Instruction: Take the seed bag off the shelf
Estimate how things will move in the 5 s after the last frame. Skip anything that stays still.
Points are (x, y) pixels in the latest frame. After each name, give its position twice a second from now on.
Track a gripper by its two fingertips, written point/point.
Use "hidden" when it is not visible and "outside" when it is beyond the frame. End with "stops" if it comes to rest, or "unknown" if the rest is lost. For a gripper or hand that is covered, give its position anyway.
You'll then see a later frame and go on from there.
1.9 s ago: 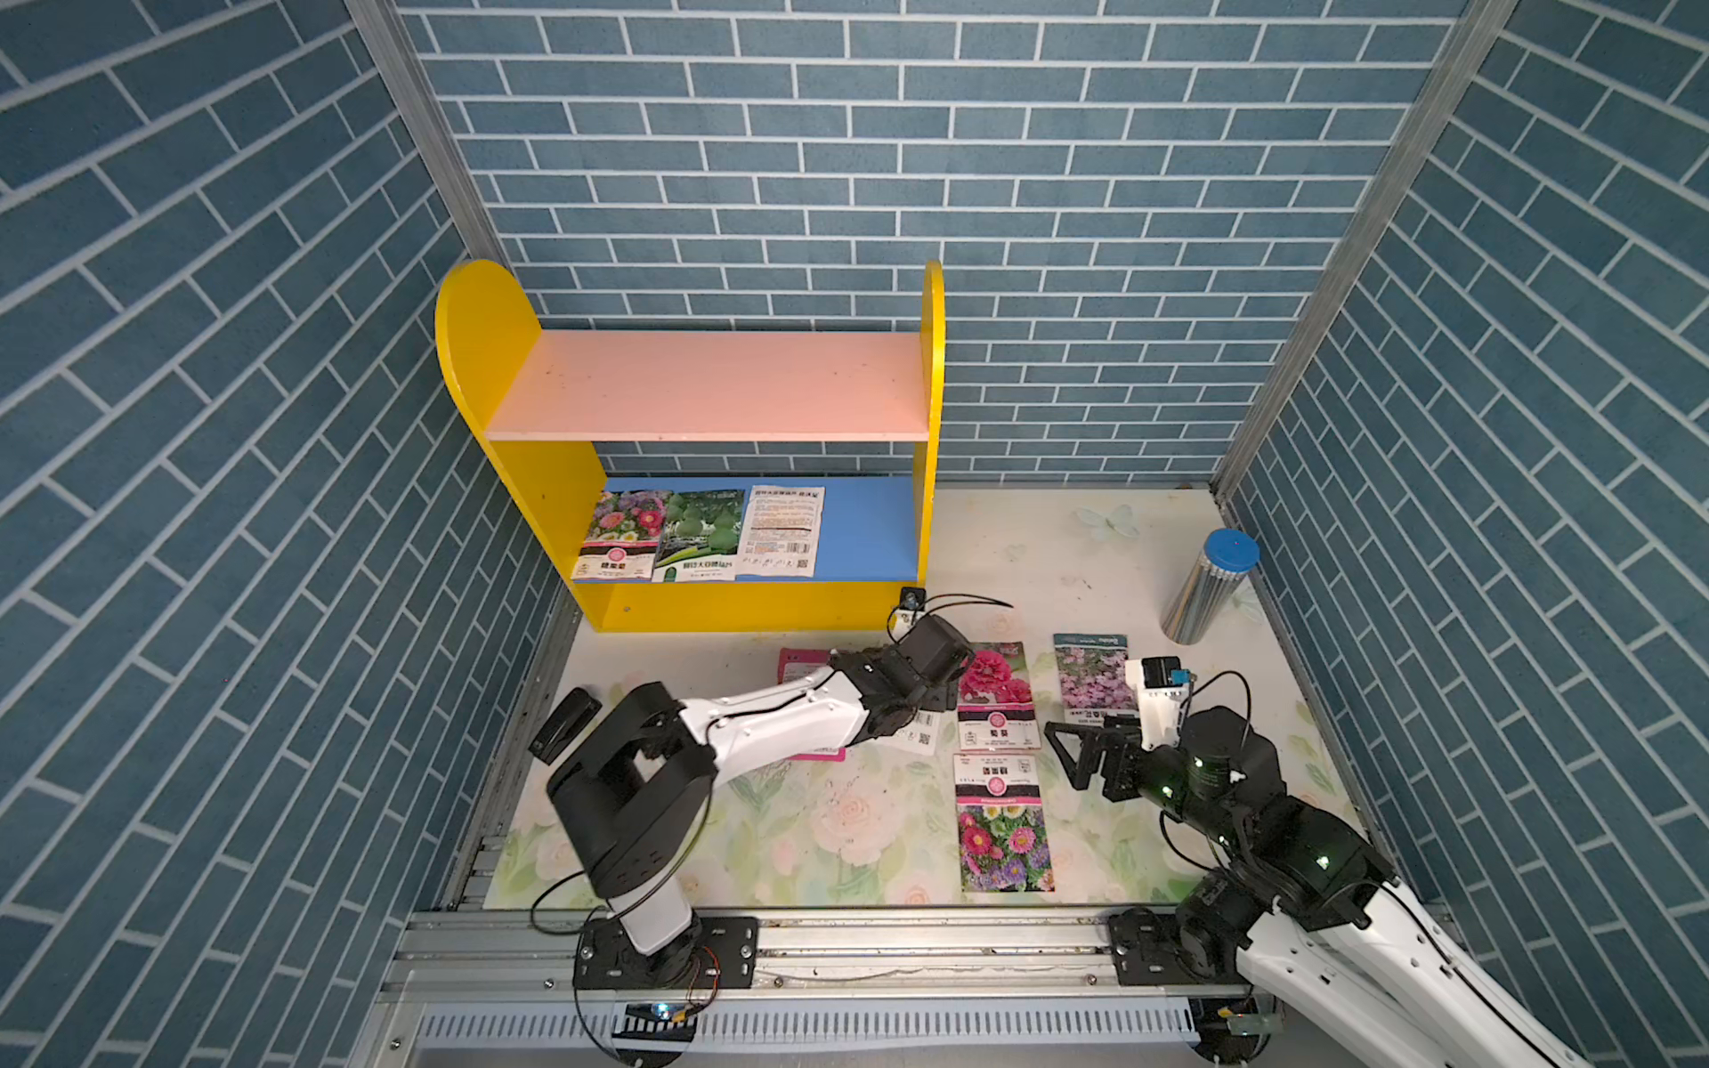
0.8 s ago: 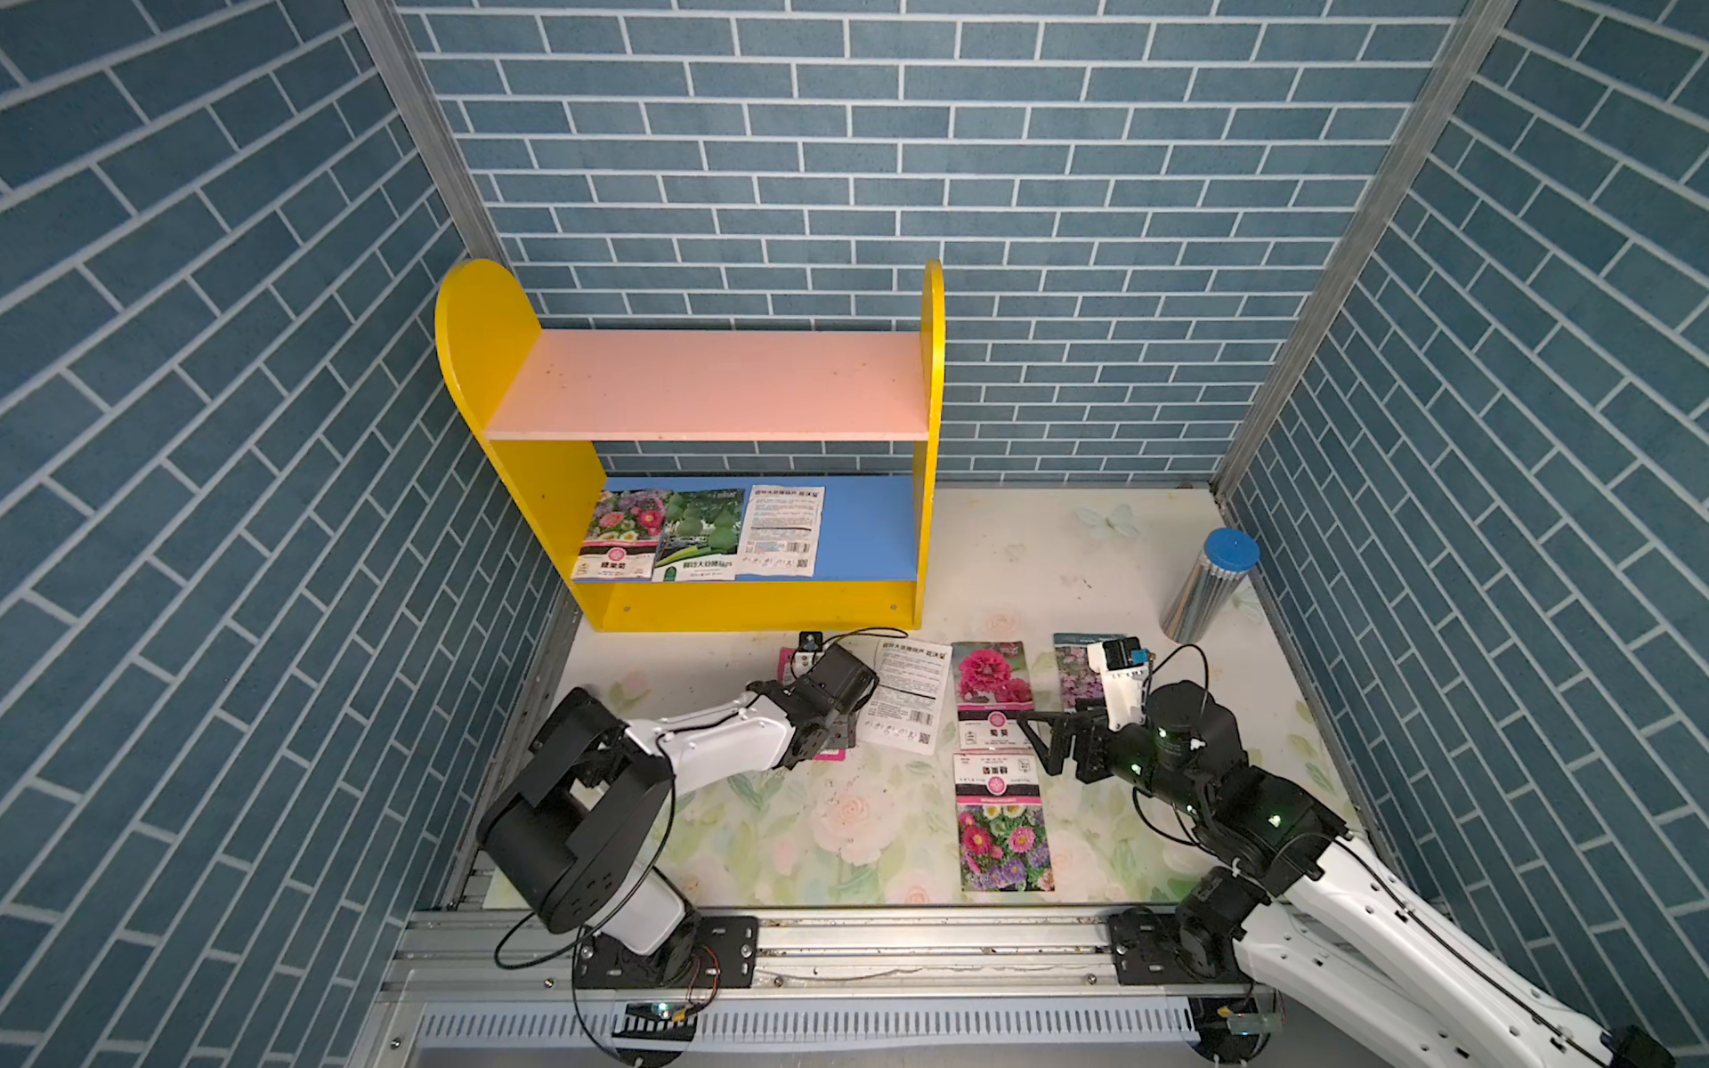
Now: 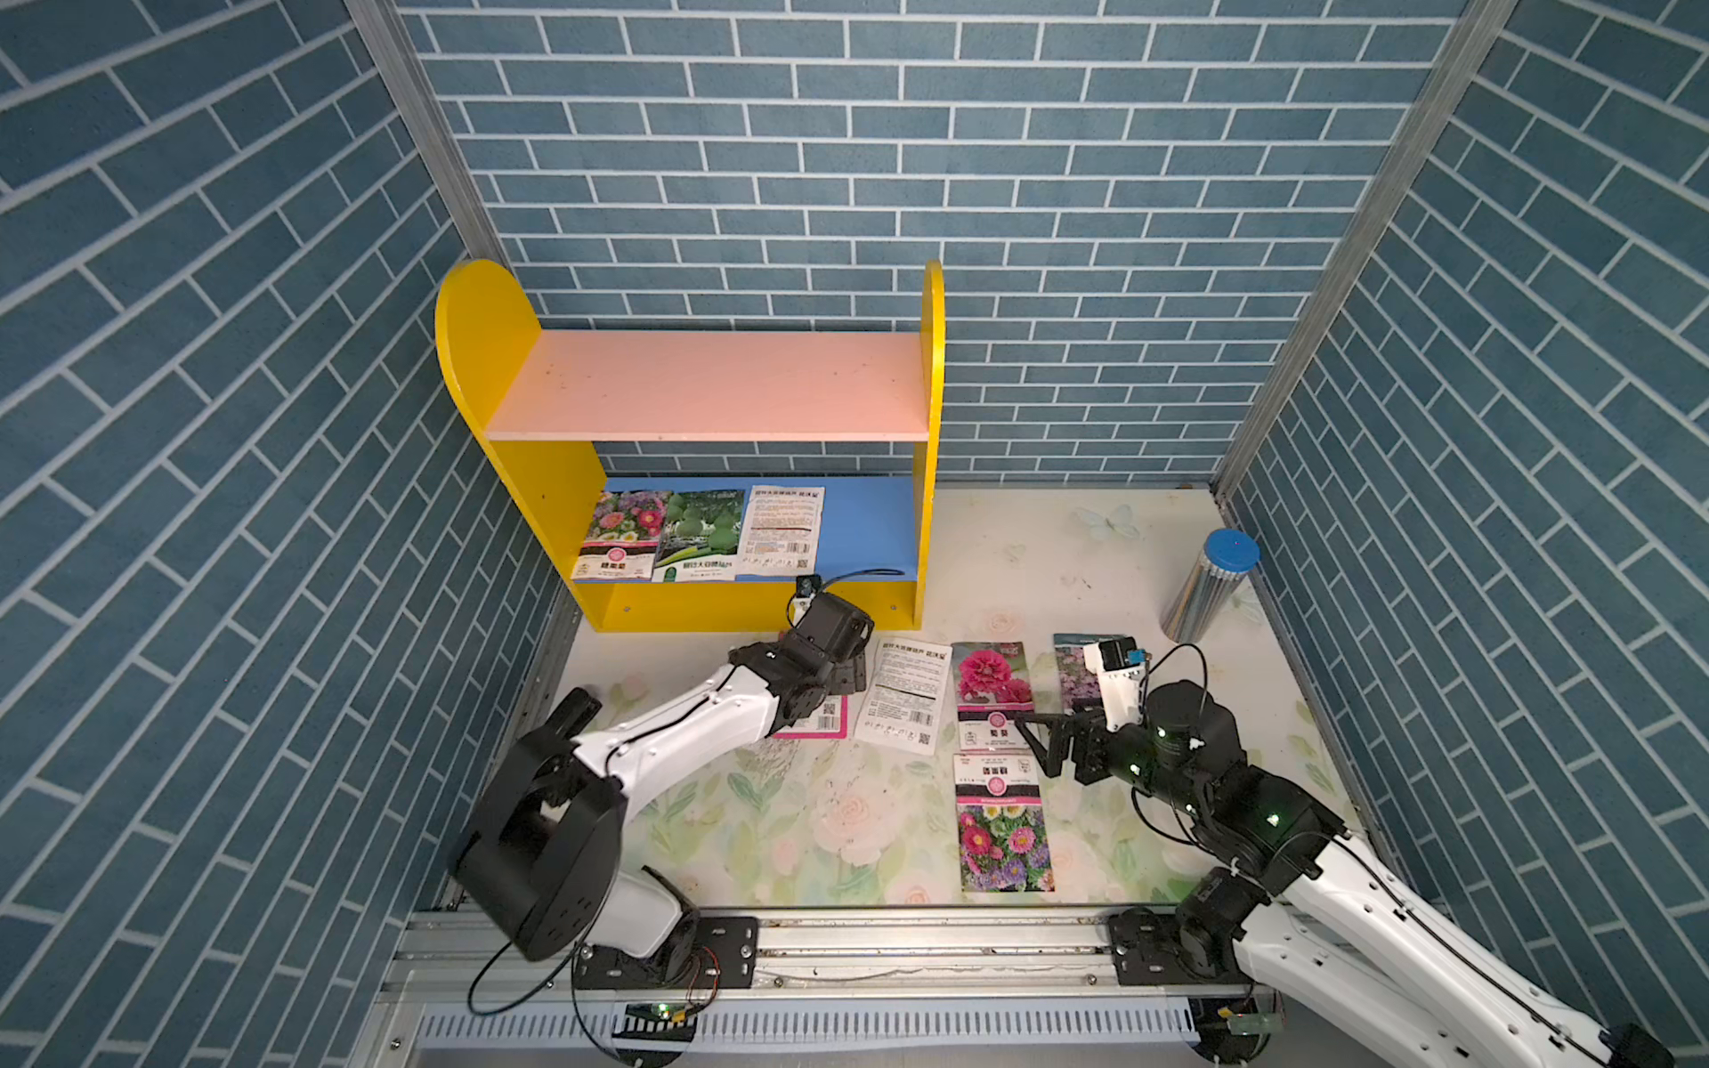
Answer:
white seed bag with printed text: (780, 529) (780, 529) (780, 529) (780, 529) (792, 536) (800, 545) (801, 547) (801, 547) (803, 546) (815, 529) (813, 530)
robot's left gripper: (793, 659)/(849, 656) (748, 585)/(821, 579) (749, 528)/(814, 524) (769, 519)/(825, 519) (779, 537)/(833, 529) (784, 534)/(847, 524) (751, 587)/(815, 570) (765, 622)/(807, 595) (780, 601)/(802, 585) (807, 572)/(809, 571) (797, 572)/(798, 571)
robot's right gripper: (1016, 720)/(1070, 705) (1002, 713)/(1053, 695) (996, 717)/(1042, 687) (998, 711)/(1044, 678) (1002, 709)/(1050, 677) (1006, 713)/(1053, 681) (995, 723)/(1038, 687) (995, 719)/(1034, 681) (994, 719)/(1033, 683) (992, 716)/(1032, 682) (979, 679)/(1002, 671)

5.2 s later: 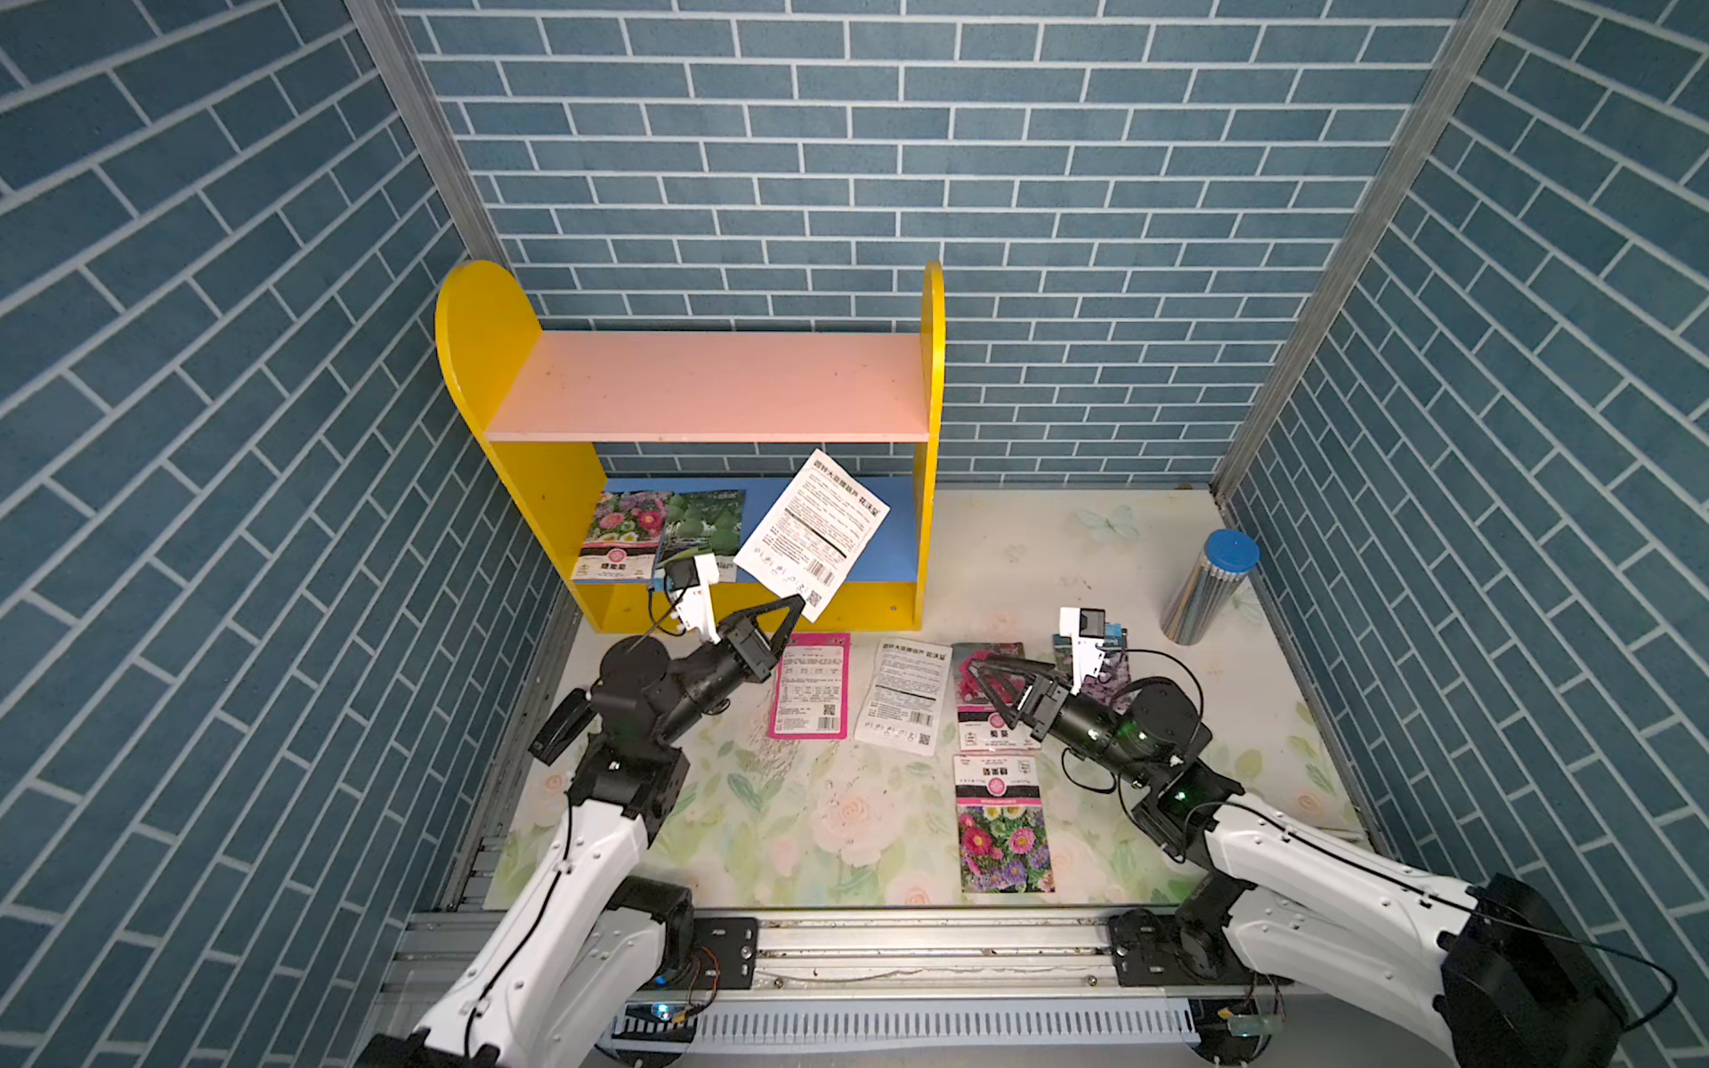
white seed bag with printed text: (812, 531) (844, 566) (854, 563) (860, 574) (913, 619) (909, 692) (904, 764) (900, 822) stops
robot's left gripper: (801, 600)/(802, 599) (830, 644)/(831, 645) (838, 645)/(838, 645) (836, 628)/(864, 630) (798, 609)/(864, 619) (788, 604)/(855, 629) (798, 617)/(863, 640) (799, 620)/(863, 642) (799, 621)/(863, 642) (782, 613)/(850, 624) (715, 570)/(784, 557)
robot's right gripper: (971, 663)/(985, 658) (919, 601)/(921, 595) (899, 579)/(898, 575) (895, 584)/(895, 584) (940, 628)/(941, 627) (937, 766)/(938, 766) (922, 803)/(923, 803) (928, 817)/(929, 817) (930, 808)/(943, 806) (928, 787)/(957, 770) (923, 739)/(965, 697)

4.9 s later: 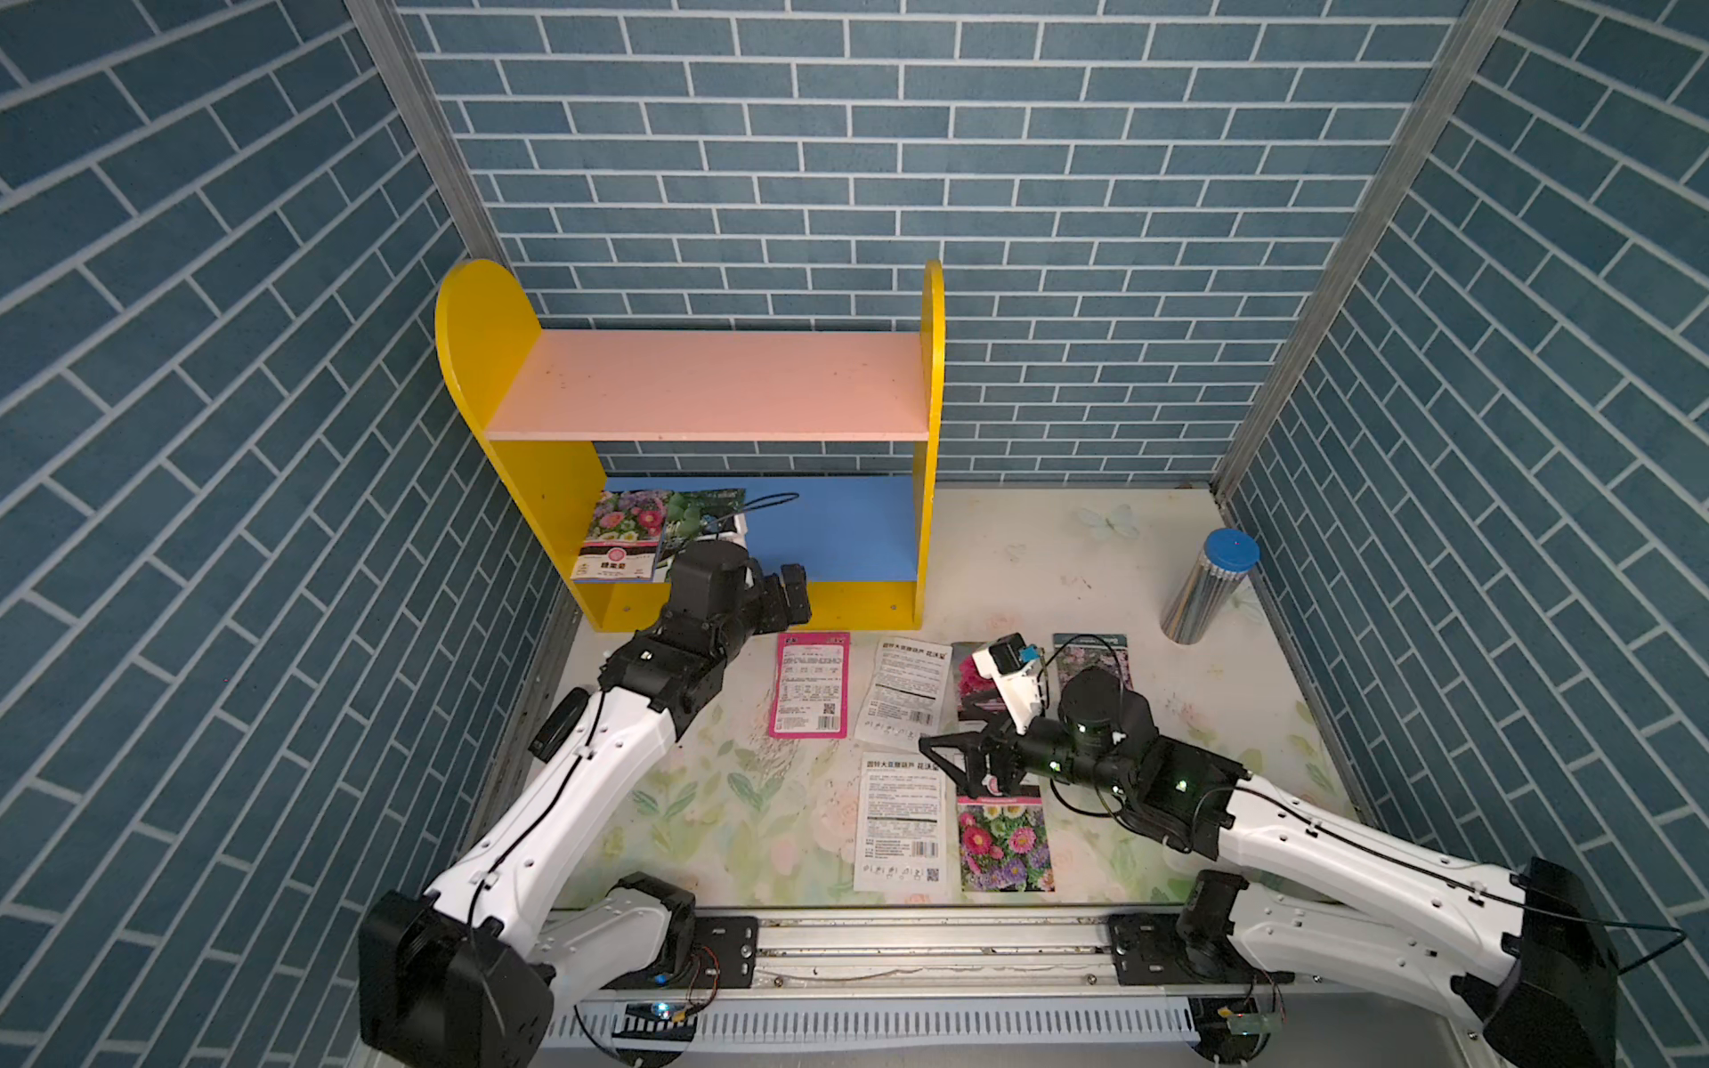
green seed bag with white back: (700, 534) (700, 534) (700, 534) (720, 534) (728, 537) (729, 539) (729, 539) (729, 539) (729, 539) (731, 538) (740, 553)
robot's left gripper: (732, 581)/(802, 572) (675, 543)/(739, 525) (684, 552)/(738, 535) (716, 553)/(766, 532) (723, 548)/(776, 525) (685, 577)/(746, 547) (673, 609)/(724, 575) (683, 603)/(717, 577) (691, 588)/(712, 571) (699, 574)/(701, 573) (707, 561)/(709, 560)
robot's right gripper: (920, 745)/(961, 704) (942, 718)/(989, 675) (951, 719)/(1000, 679) (951, 721)/(1001, 682) (956, 719)/(1006, 680) (957, 717)/(1004, 676) (962, 710)/(1010, 672) stops

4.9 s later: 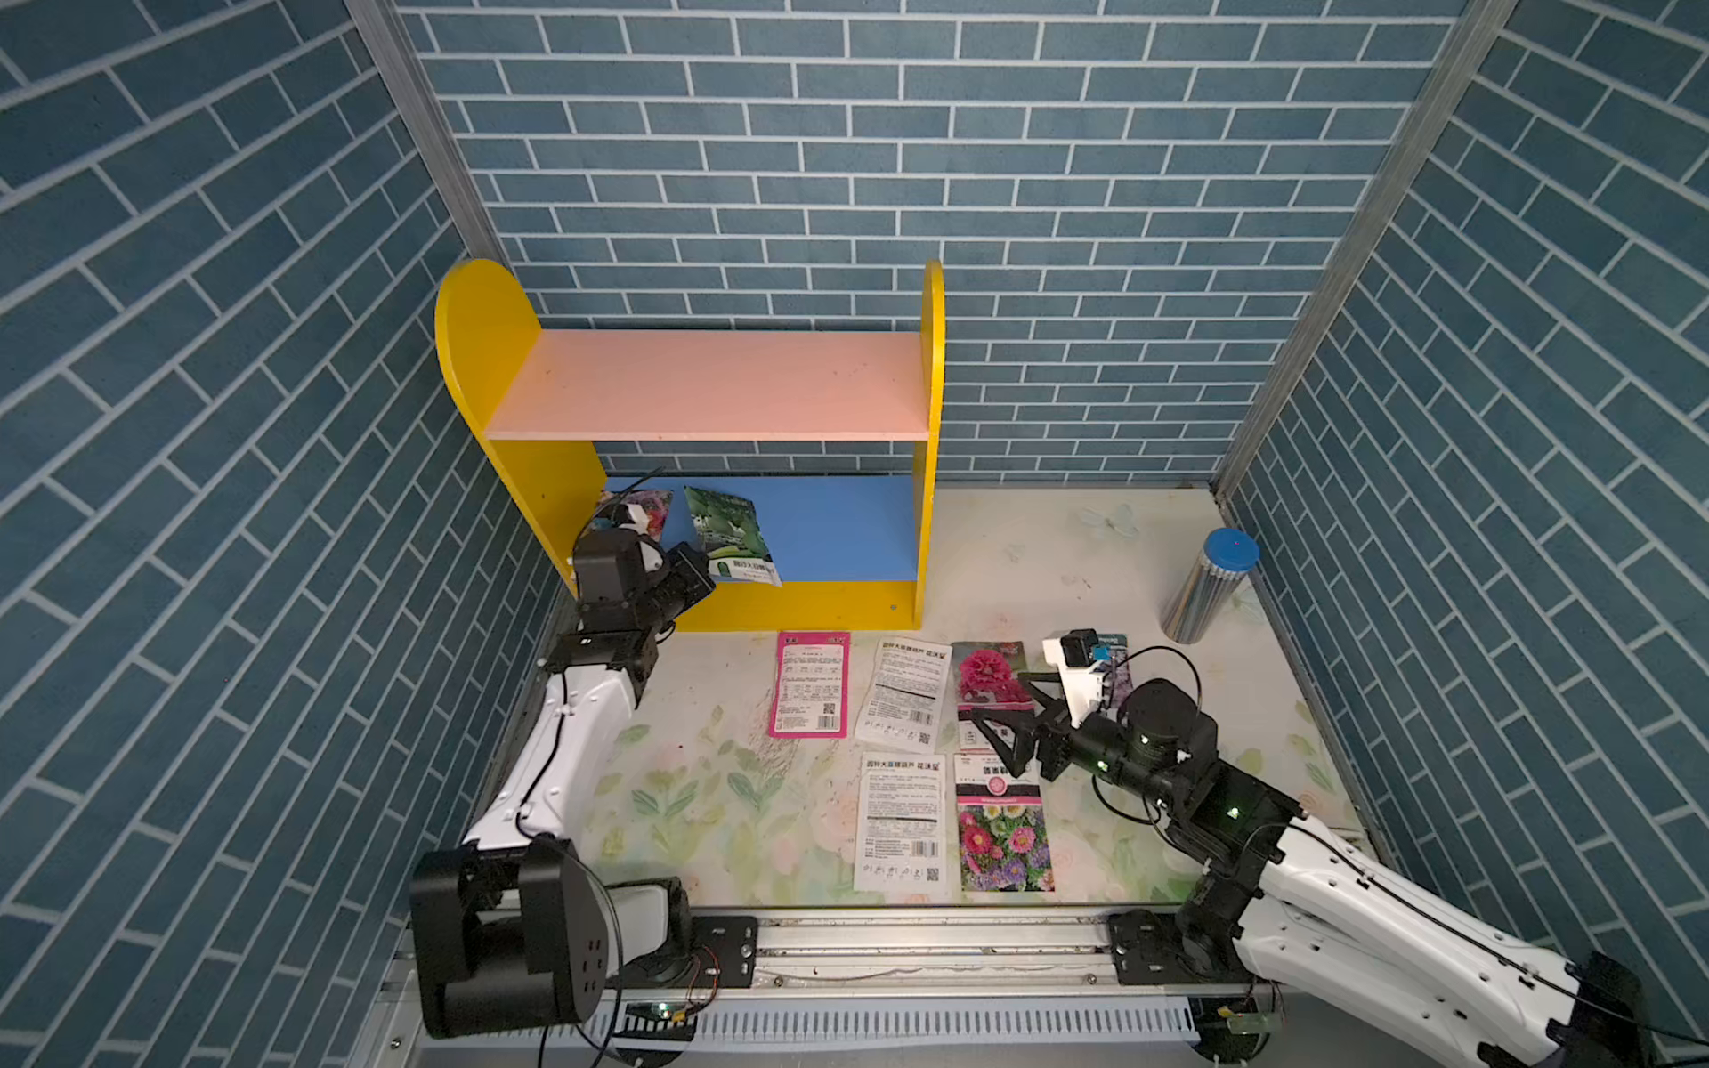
green seed bag with white back: (732, 537) (773, 619) (815, 702) (815, 702) (815, 702) (815, 702) (815, 702) (821, 704) (833, 706) (845, 709) (849, 710)
robot's left gripper: (703, 558)/(705, 556) (733, 590)/(735, 590) (745, 615)/(747, 616) (729, 629)/(756, 623) (739, 642)/(790, 627) (760, 664)/(810, 651) (761, 686)/(800, 677) (772, 696)/(800, 692) (799, 708)/(814, 707) stops
robot's right gripper: (973, 712)/(1018, 679) (957, 704)/(987, 674) (943, 694)/(957, 668) (940, 700)/(963, 675) (945, 719)/(973, 690) (951, 731)/(983, 700) (953, 733)/(985, 703) (955, 734)/(987, 704) (957, 737)/(989, 707) (953, 736)/(979, 713) (912, 727)/(914, 726)

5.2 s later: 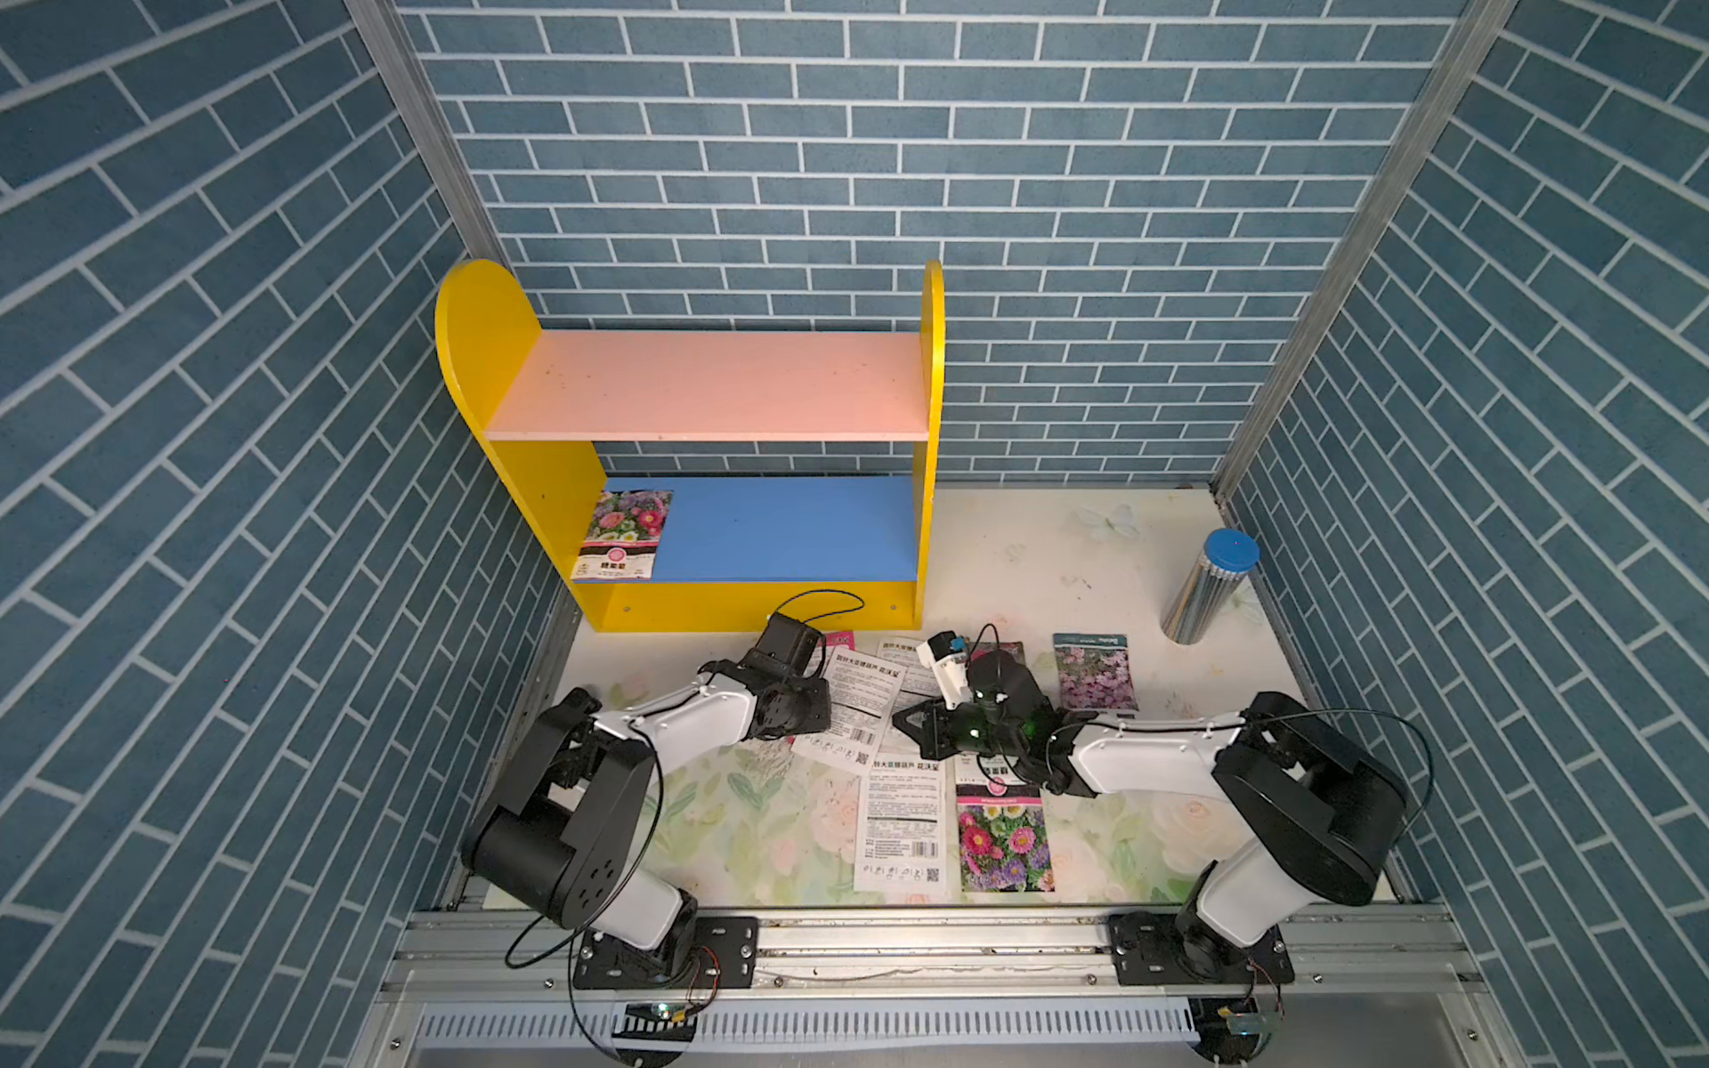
green seed bag with white back: (849, 710) (852, 710) (858, 710) (864, 709) (867, 691) (871, 662) (913, 651) (927, 657) (891, 704) (841, 753) (753, 788)
robot's left gripper: (805, 715)/(825, 713) (807, 713)/(827, 711) (818, 713)/(841, 710) (837, 709)/(839, 709) (835, 695)/(837, 694) (848, 663)/(851, 662) (879, 653)/(881, 654) (886, 659)/(887, 659) (836, 626)/(890, 640) (762, 602)/(833, 614) (746, 612)/(817, 622)
robot's right gripper: (894, 720)/(895, 720) (878, 718)/(880, 718) (879, 713)/(881, 713) (880, 712)/(881, 712) (867, 706)/(888, 700) (894, 711)/(935, 688) (939, 710)/(959, 689) (951, 676)/(952, 673) (938, 694)/(939, 693) (864, 767)/(865, 767) (773, 799)/(774, 798)

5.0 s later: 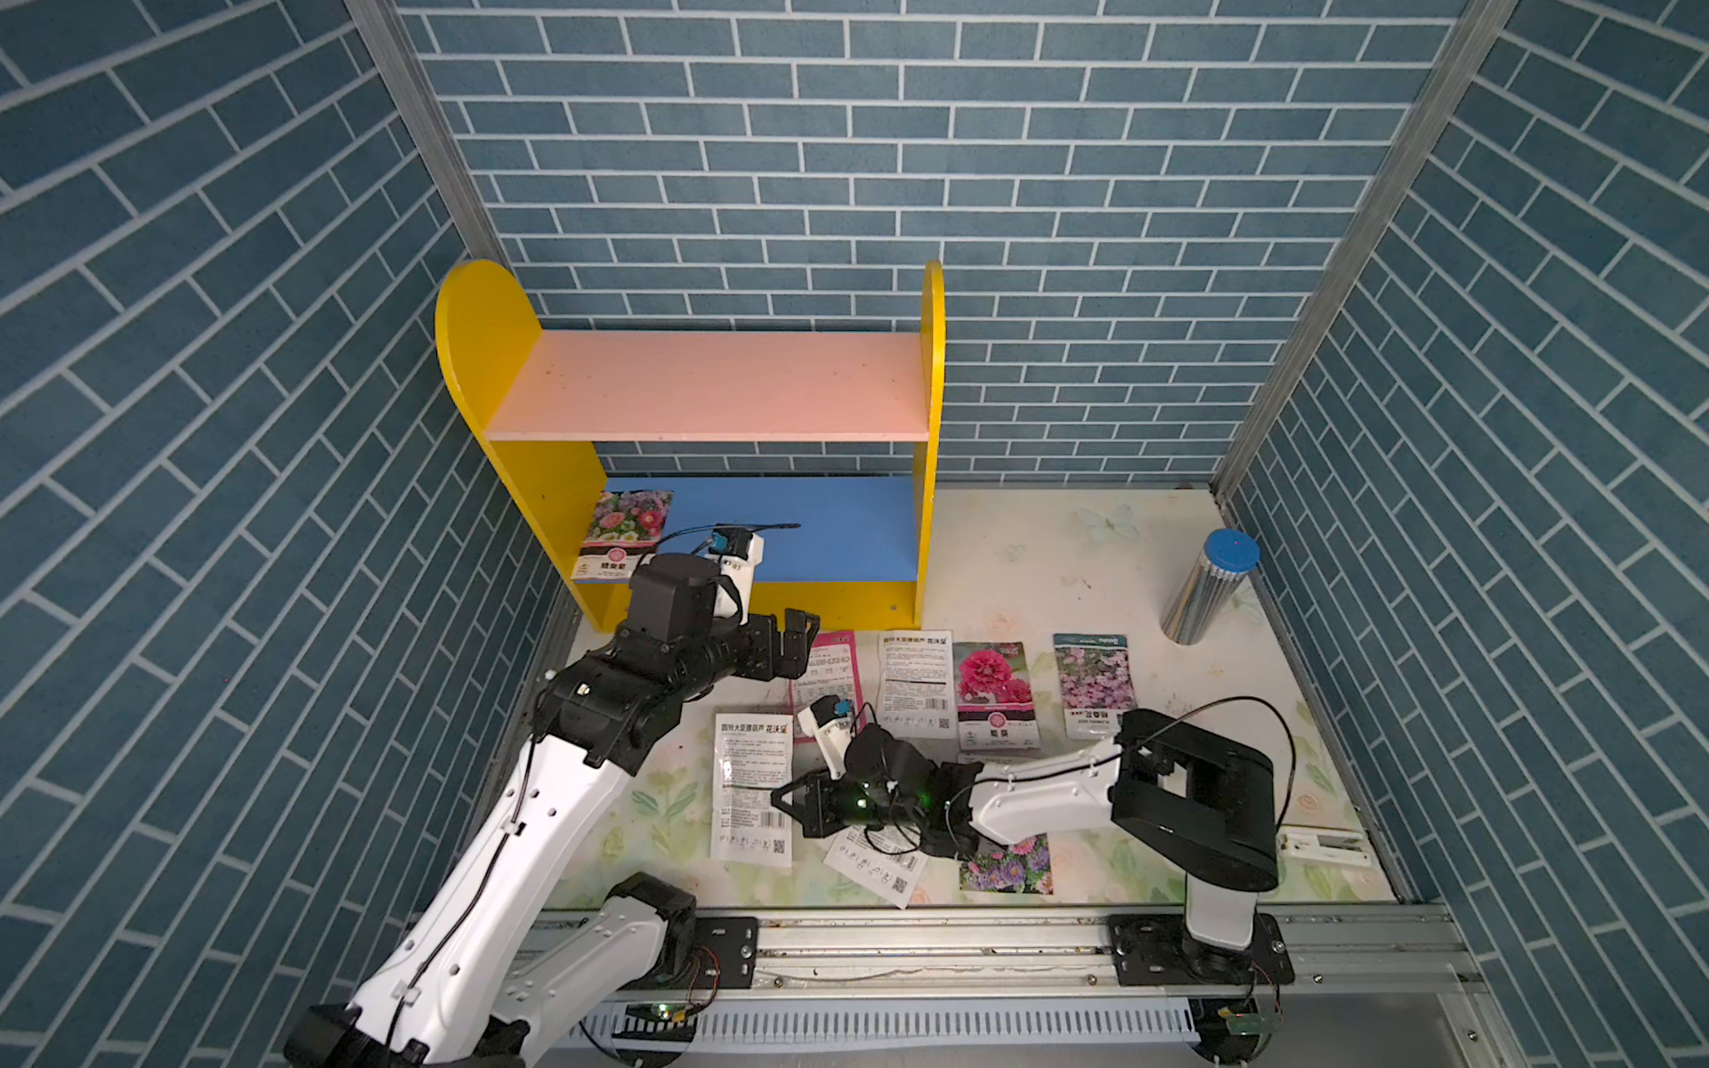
green seed bag with white back: (753, 788) (753, 817) (758, 830) stops
mixed-flower seed bag: (622, 534) (622, 534) (622, 534) (622, 534) (622, 534) (622, 534) (626, 534) (687, 529) (694, 536) (702, 542) (705, 545)
robot's left gripper: (746, 612)/(817, 622) (751, 622)/(821, 632) (752, 623)/(821, 633) (741, 613)/(811, 615) (670, 595)/(734, 566) (609, 560)/(674, 528) (602, 550)/(661, 525) (667, 548)/(722, 523) (695, 568)/(749, 540) (657, 586)/(714, 550) (651, 614)/(696, 577)
robot's right gripper: (773, 799)/(774, 798) (776, 829)/(778, 829) (782, 832)/(800, 830) (786, 827)/(819, 803) (859, 774)/(899, 728) (901, 762)/(945, 718) (918, 754)/(964, 713) (921, 757)/(967, 717) stops

